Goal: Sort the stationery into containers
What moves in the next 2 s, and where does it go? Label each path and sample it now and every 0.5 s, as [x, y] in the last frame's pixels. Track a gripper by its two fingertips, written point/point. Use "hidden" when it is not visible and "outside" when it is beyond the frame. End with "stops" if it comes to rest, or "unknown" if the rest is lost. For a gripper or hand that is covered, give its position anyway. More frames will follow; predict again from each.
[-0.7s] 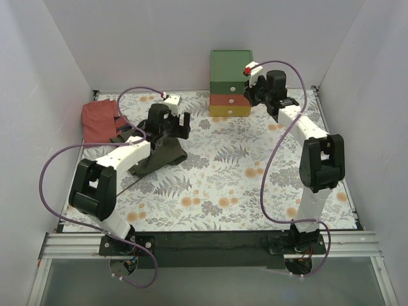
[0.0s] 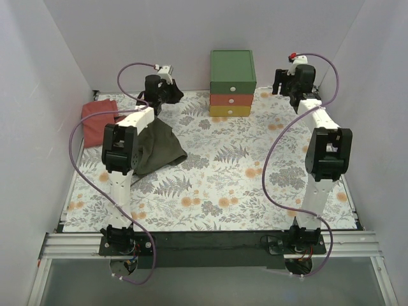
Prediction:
robot's left gripper: [183, 95]/[184, 95] [195, 94]/[197, 95] [208, 97]/[210, 98] [208, 102]/[211, 104] [181, 100]/[197, 104]
robot's right gripper: [274, 86]/[290, 85] [263, 84]/[276, 84] [251, 89]/[263, 89] [251, 93]/[261, 93] [267, 99]/[285, 101]

